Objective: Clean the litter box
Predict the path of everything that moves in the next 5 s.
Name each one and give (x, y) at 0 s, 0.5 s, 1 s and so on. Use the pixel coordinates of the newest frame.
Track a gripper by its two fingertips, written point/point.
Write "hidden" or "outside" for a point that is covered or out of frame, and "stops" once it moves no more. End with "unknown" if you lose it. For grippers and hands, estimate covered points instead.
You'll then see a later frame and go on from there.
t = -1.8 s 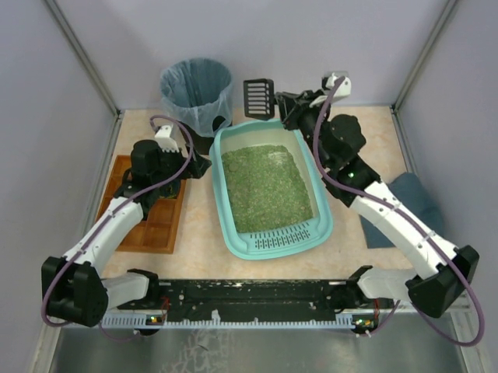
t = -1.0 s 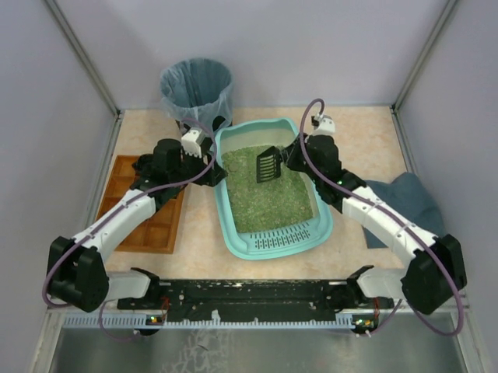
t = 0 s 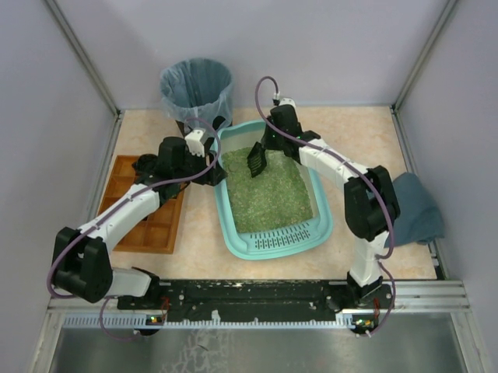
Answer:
black slotted litter scoop: (258, 157) (245, 164) (242, 173) (245, 175) (257, 168) (271, 163) (272, 163) (270, 163) (264, 149) (256, 135) (245, 111)
round green litter clump: hidden hidden hidden hidden (245, 166) (258, 160) (258, 160) (258, 161) (251, 146) (243, 132) (233, 107)
robot's left gripper: (212, 170)/(226, 174) (212, 171)/(226, 174) (211, 171)/(226, 175) (211, 171)/(226, 175) (207, 166)/(223, 170) (201, 163)/(219, 166) (201, 162)/(218, 166) (200, 162)/(218, 166) (200, 162)/(217, 166) (192, 161)/(211, 162) (179, 158)/(198, 156)
robot's right gripper: (263, 142)/(266, 142) (247, 153)/(249, 153) (249, 163)/(251, 164) (259, 167)/(260, 168) (273, 158)/(275, 159) (294, 152)/(294, 153) (297, 155)/(298, 157) (293, 155)/(294, 157) (290, 154)/(291, 155) (289, 145)/(290, 147) (267, 95)/(268, 97)

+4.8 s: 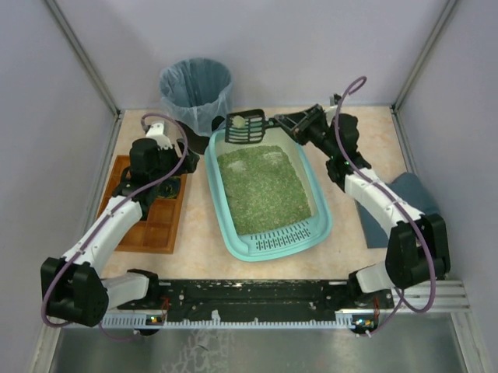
black slotted litter scoop: (251, 126) (234, 82) (223, 72) (219, 70) (218, 68) (217, 65) (246, 93) (273, 140) (280, 171) (277, 194) (262, 200)
round green litter clump: (238, 122) (222, 80) (213, 71) hidden hidden hidden hidden hidden hidden hidden hidden
robot's left gripper: (179, 158)/(198, 156) (178, 158)/(197, 156) (178, 158)/(197, 156) (178, 158)/(197, 156) (178, 158)/(197, 156) (182, 158)/(201, 157) (198, 165)/(216, 167) (206, 166)/(220, 169) (210, 171)/(224, 174) stops
robot's right gripper: (276, 117)/(277, 119) (256, 71)/(257, 73) (243, 63)/(244, 65) (228, 67)/(230, 68) (217, 64)/(220, 64) (221, 65)/(224, 64) (267, 64)/(270, 65) (287, 132)/(290, 132) (288, 160)/(291, 160) (280, 180)/(283, 179) (270, 186)/(273, 187)

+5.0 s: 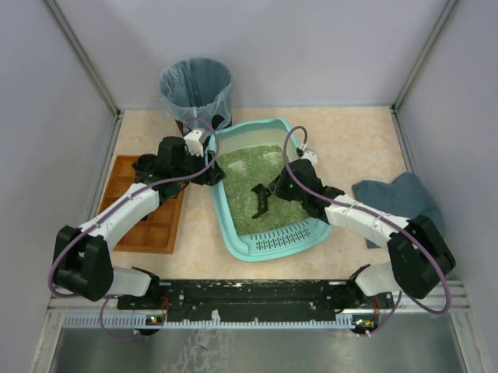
black slotted litter scoop: (261, 200) (251, 199) (261, 200) (272, 189) (273, 188) (283, 181) (288, 173) (290, 169) (292, 168) (292, 168) (284, 168)
robot's left gripper: (212, 172)/(225, 174) (212, 172)/(225, 174) (212, 171)/(224, 174) (214, 171)/(224, 173) (219, 162)/(227, 164) (230, 152)/(236, 154) (225, 158)/(237, 162) stops
robot's right gripper: (269, 186)/(272, 187) (258, 188)/(260, 189) (273, 188)/(275, 190) (294, 181)/(295, 182) (295, 180)/(296, 181) (306, 175)/(308, 176) (312, 170)/(313, 171) (317, 166)/(318, 167) (317, 167)/(317, 169) (313, 167)/(313, 169) (310, 164)/(310, 166)

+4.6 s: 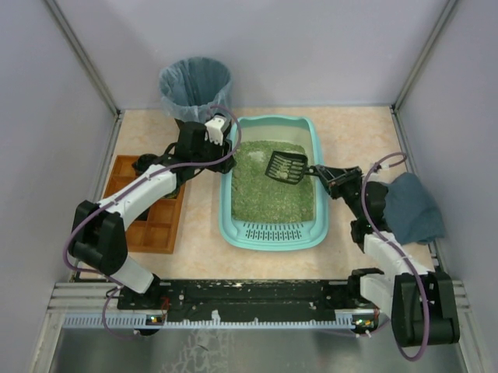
black slotted litter scoop: (292, 168) (282, 167) (273, 167) (261, 167) (252, 169) (251, 176) (257, 178) (273, 167) stops
small green litter clump: (283, 173) (274, 175) (264, 177) hidden hidden hidden hidden (266, 169) (266, 173) stops
round green litter clump: hidden hidden hidden hidden hidden hidden (249, 176) (261, 166) (265, 165) stops
robot's left gripper: (224, 159)/(236, 163) (224, 159)/(236, 164) (224, 159)/(236, 164) (224, 160)/(236, 164) (224, 161)/(236, 165) (223, 161)/(235, 165) (215, 155)/(230, 160) (207, 150)/(224, 155) (206, 150)/(224, 155) (201, 149)/(218, 152) (182, 145)/(199, 144)
robot's right gripper: (316, 166)/(317, 168) (308, 161)/(309, 163) (288, 156)/(290, 157) (271, 151)/(273, 151) (256, 158)/(259, 158) (263, 170)/(264, 171) (276, 166)/(278, 168) (299, 158)/(300, 160) (305, 158)/(306, 159) (301, 160)/(301, 161) (299, 160)/(299, 162)

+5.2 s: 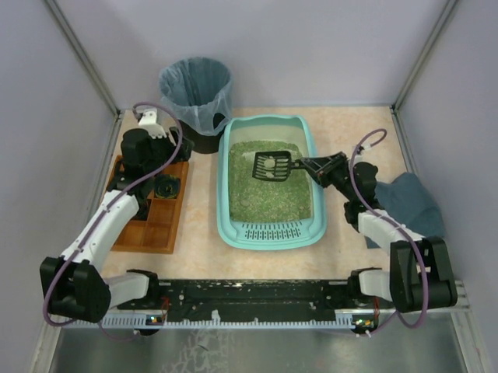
black slotted litter scoop: (278, 166) (275, 164) (267, 126) (247, 81) (225, 69) (215, 77) (213, 68) (229, 67) (281, 118) (292, 162) (284, 173)
small green litter clump: (270, 175) (271, 172) (257, 130) (237, 85) (217, 78) hidden hidden hidden hidden hidden hidden
round green litter clump: (269, 163) (265, 160) (257, 123) (237, 78) (216, 69) hidden hidden hidden hidden hidden hidden
robot's left gripper: (175, 144)/(192, 142) (165, 148)/(182, 144) (164, 150)/(181, 145) (165, 151)/(181, 146) (165, 151)/(182, 146) (165, 151)/(182, 146) (165, 151)/(182, 146) (167, 150)/(184, 146) (172, 149)/(188, 146) (183, 151)/(200, 150) (186, 152)/(203, 151)
robot's right gripper: (302, 159)/(302, 161) (298, 156)/(298, 158) (293, 121)/(293, 123) (271, 69)/(272, 71) (242, 55)/(244, 56) (223, 70)/(225, 69) (217, 61)/(220, 59) (239, 57)/(242, 56) (293, 107)/(296, 107) (294, 151)/(298, 150) (282, 160)/(285, 159)

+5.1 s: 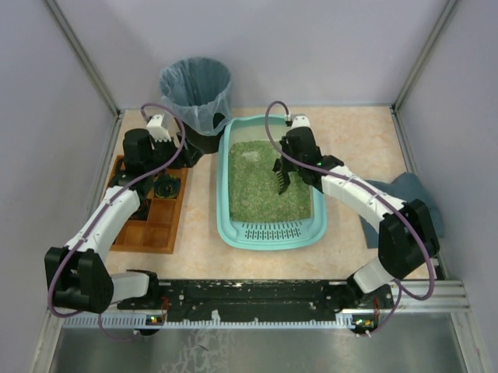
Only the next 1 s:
robot's left gripper: (186, 152)/(203, 151) (182, 150)/(203, 150) (183, 154)/(207, 161)
robot's right gripper: (282, 159)/(285, 159) (286, 156)/(309, 154) (310, 153)/(338, 152)

